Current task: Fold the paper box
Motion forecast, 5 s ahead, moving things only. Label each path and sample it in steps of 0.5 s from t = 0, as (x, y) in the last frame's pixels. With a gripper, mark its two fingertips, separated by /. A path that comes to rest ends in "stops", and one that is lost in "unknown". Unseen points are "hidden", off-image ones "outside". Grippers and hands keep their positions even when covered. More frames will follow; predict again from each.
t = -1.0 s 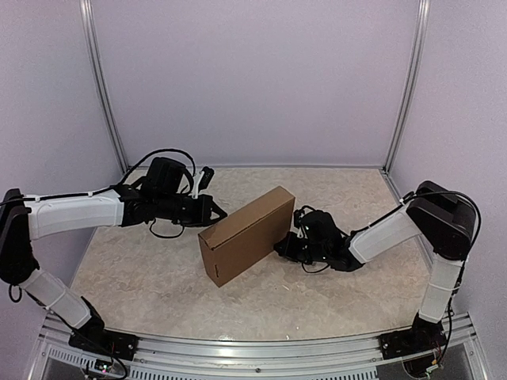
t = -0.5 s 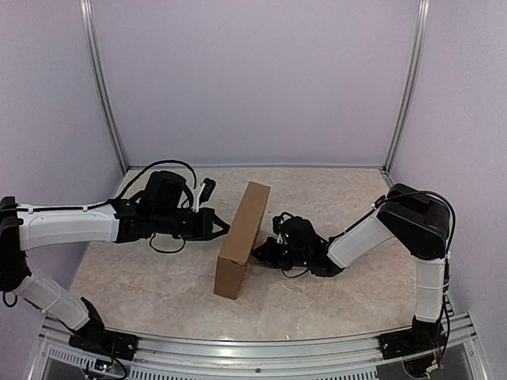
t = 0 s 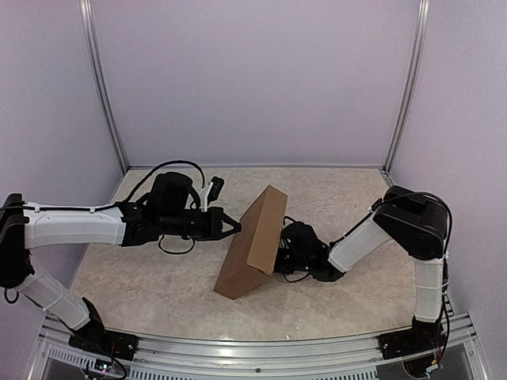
brown cardboard box: (251, 242) (260, 252) (259, 256) (258, 257) (251, 256) (247, 253) (250, 250) stops
robot's left gripper: (240, 228)/(240, 228) (237, 225)/(237, 225) (211, 225)/(211, 225) (197, 238)/(198, 238) (198, 246)/(201, 246) (211, 251)/(213, 250) (216, 243)/(220, 242) (195, 232)/(210, 230) (161, 190)/(190, 186) (124, 168)/(153, 167) (119, 175)/(147, 177)
robot's right gripper: (256, 256)/(256, 256) (294, 252)/(294, 252) (318, 246)/(318, 246) (303, 268)/(303, 268) (288, 263)/(288, 263) (280, 255)/(280, 255) (287, 249)/(287, 249) (304, 223)/(315, 223) (325, 202)/(357, 199) (364, 181)/(398, 185) (372, 185)/(407, 181)

